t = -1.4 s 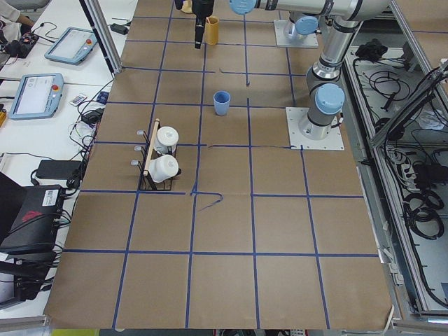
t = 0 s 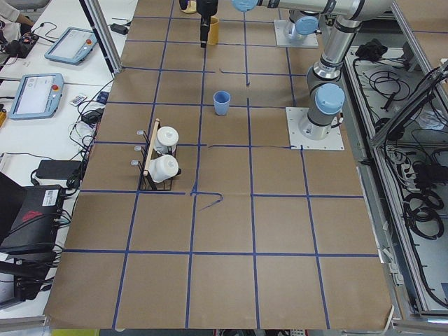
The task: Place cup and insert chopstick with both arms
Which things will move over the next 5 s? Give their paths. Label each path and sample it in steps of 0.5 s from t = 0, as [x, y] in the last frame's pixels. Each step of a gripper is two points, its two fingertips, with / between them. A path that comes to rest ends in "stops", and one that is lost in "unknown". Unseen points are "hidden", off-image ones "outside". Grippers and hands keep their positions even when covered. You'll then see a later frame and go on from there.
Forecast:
blue cup: [222, 103] [222, 103] [222, 103] [222, 103] [222, 103] [222, 103] [222, 103] [221, 96] [218, 79] [216, 64] [214, 63]
black gripper: [203, 48]/[204, 43] [204, 49]/[205, 44] [206, 50]/[206, 46] [208, 67]/[208, 62] [212, 96]/[212, 90] [215, 100]/[215, 95] [219, 105]/[219, 100] [220, 99]/[220, 95] [218, 81]/[218, 77] [216, 66]/[216, 61] [215, 65]/[214, 61]

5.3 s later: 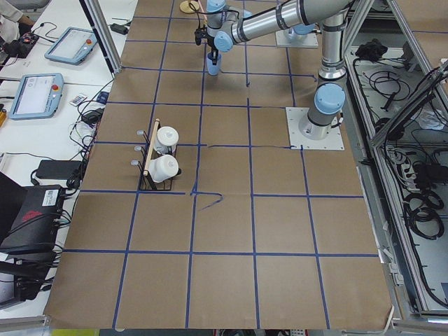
pink chopstick: [202, 12] hidden hidden [198, 29] [200, 32] [203, 38] [207, 44] [206, 46] [204, 46] stops
black gripper: [214, 64]/[214, 60] [212, 61]/[211, 57] [210, 58]/[210, 53] [212, 55]/[212, 50] [210, 55]/[210, 50] [206, 57]/[206, 53] [201, 60]/[202, 55] stops

